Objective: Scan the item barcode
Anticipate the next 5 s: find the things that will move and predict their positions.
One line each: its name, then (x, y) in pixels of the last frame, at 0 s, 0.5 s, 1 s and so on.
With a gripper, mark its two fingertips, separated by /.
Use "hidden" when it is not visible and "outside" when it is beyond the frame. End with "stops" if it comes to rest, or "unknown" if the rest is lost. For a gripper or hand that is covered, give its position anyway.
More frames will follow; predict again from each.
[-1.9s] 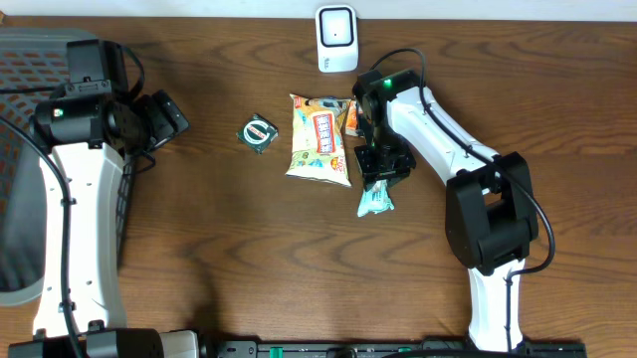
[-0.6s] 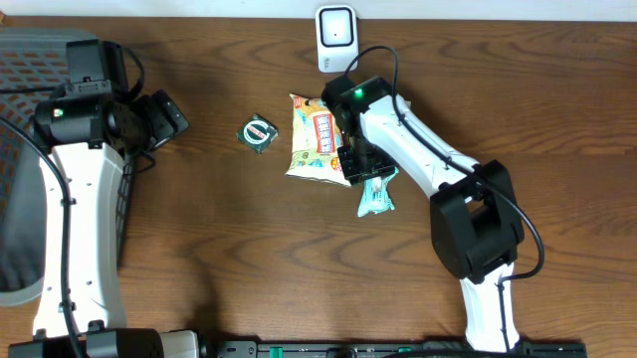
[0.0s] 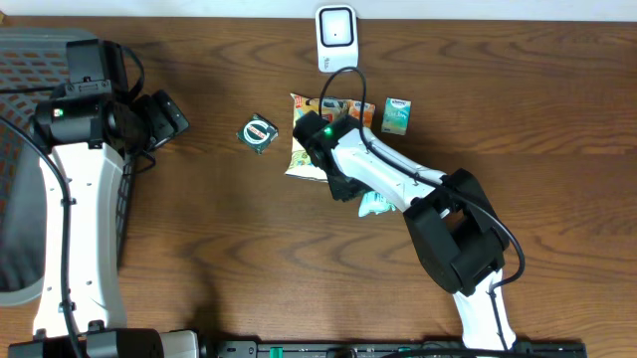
light teal wipes packet: (378, 191) (379, 190) (351, 178) (380, 189) (387, 195) (385, 195) (381, 190) (364, 142) (329, 98) (321, 94) (318, 94)
robot's right gripper: (359, 191)/(376, 185) (379, 191)/(379, 191) (347, 174)/(347, 174) (387, 189)/(389, 191) (424, 184)/(431, 187) (390, 180)/(409, 185) (386, 196)/(386, 196) (369, 133)/(369, 133) (338, 101)/(338, 101) (329, 95)/(329, 95) (328, 94)/(328, 94)

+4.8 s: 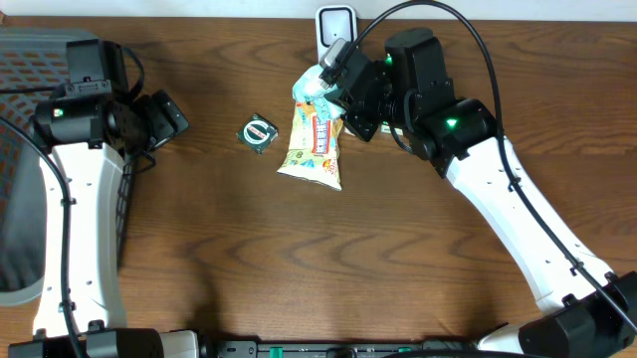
light teal wipes packet: (317, 92) (319, 96) (320, 99) hidden hidden (407, 185) (407, 185) (407, 185) (394, 144) (373, 54) (359, 16)
robot's right gripper: (328, 94)/(328, 94) (329, 96)/(329, 96) (333, 106)/(333, 106) (401, 131)/(401, 131) (426, 166)/(427, 165) (372, 195)/(393, 180) (391, 170)/(422, 155) (392, 181)/(416, 172) (394, 154)/(396, 153) (369, 39)/(370, 39) (346, 25)/(348, 25)

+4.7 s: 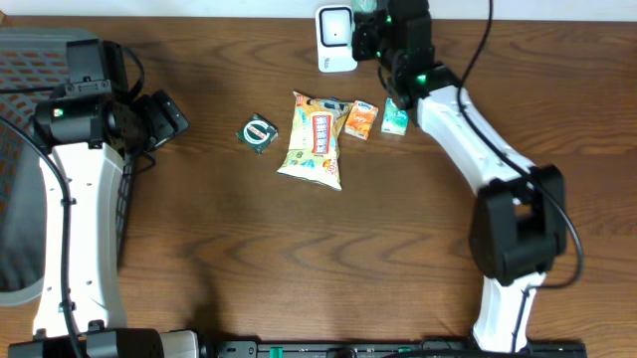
light teal wipes packet: (364, 14) (356, 17) (348, 19) (339, 22) (475, 54) (609, 115) hidden (623, 115) stops
small green tissue pack: (396, 116) (396, 116) (396, 116) (396, 116) (396, 116) (396, 116) (396, 116) (396, 117) (396, 118) (384, 106) (369, 92)
robot's right gripper: (358, 15)/(359, 15) (342, 15)/(343, 14) (330, 23)/(331, 23) (341, 34)/(342, 34) (487, 54)/(489, 54) (589, 105)/outside (462, 82)/(490, 99) (394, 105)/(419, 115) (401, 120)/(402, 120) (386, 106)/(386, 106) (374, 82)/(374, 82)

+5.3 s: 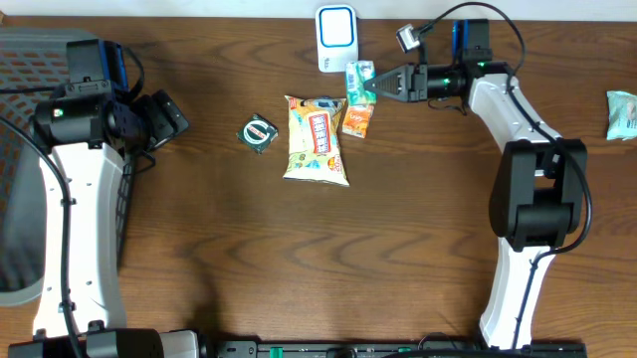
small green tissue pack: (360, 83) (369, 75) (378, 68) (385, 63) hidden hidden (346, 14) (350, 12) hidden (595, 111) (595, 111)
robot's right gripper: (365, 85)/(365, 85) (357, 88)/(357, 88) (356, 88)/(356, 88) (395, 49)/(395, 49) (366, 12)/(366, 12) (344, 19)/(344, 19) (352, 28)/(352, 28) (392, 21)/(392, 21) (569, 96)/(590, 87) (524, 96)/(573, 88) (378, 76)/(412, 67)

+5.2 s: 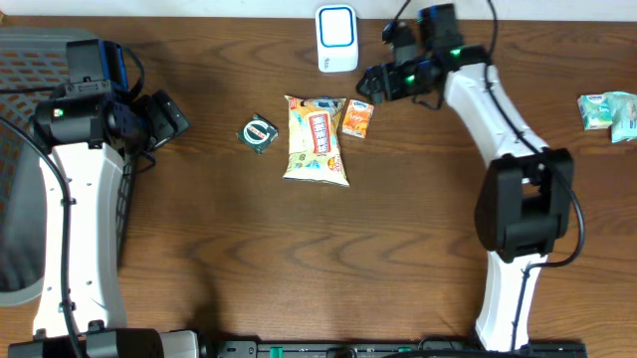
small orange tissue pack: (357, 118) (362, 120) (368, 121) (382, 120) (396, 119) (405, 118) (404, 114) (400, 106) (399, 101) (398, 98) (389, 85)
robot's right gripper: (359, 88)/(389, 80) (348, 109)/(359, 107) (377, 127)/(384, 126) (378, 101)/(393, 100) (394, 137)/(394, 137) (435, 101)/(443, 102) (407, 134)/(410, 134) (413, 87)/(421, 89) (402, 84)/(423, 90) (406, 96)/(406, 96) (398, 83)/(398, 83)

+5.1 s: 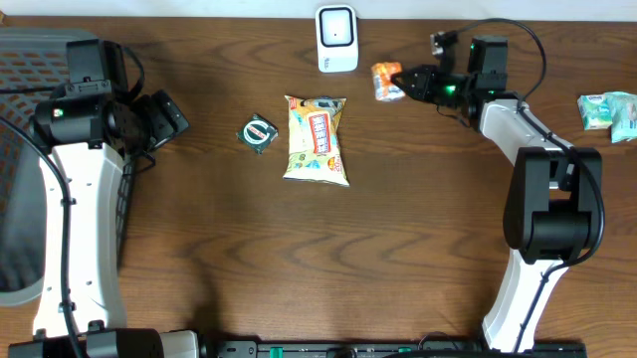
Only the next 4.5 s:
small orange tissue pack: (387, 82) (367, 91) (367, 91) (343, 88) (357, 46) (351, 27) (353, 16) hidden (573, 118) hidden
robot's right gripper: (390, 77)/(390, 77) (372, 86)/(372, 86) (372, 85)/(372, 85) (349, 83)/(349, 83) (362, 38)/(362, 38) (352, 2)/(352, 2) (344, 18)/(344, 18) (432, 21)/(432, 21) (562, 89)/(603, 78) (479, 84)/(517, 81)

